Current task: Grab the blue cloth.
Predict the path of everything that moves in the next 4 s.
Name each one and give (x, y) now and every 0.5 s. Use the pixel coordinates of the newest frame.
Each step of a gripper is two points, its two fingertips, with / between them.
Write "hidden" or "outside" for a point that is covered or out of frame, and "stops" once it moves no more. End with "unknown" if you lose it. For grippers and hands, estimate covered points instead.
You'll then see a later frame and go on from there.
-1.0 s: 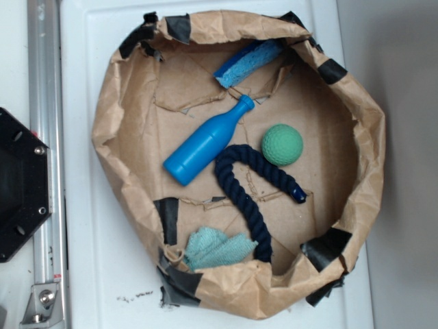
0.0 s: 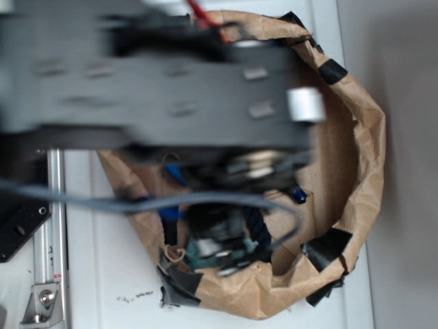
light blue cloth: (217, 249) (217, 249) (217, 249) (214, 253) (207, 254) hidden hidden hidden hidden
black robot gripper: (186, 163)/(212, 209) (191, 179)/(216, 224) (182, 218)/(215, 253) (179, 239)/(216, 265) (194, 230)/(217, 260) (218, 253)/(236, 269) (221, 258)/(235, 269) (214, 248)/(226, 258) (195, 197)/(209, 209)

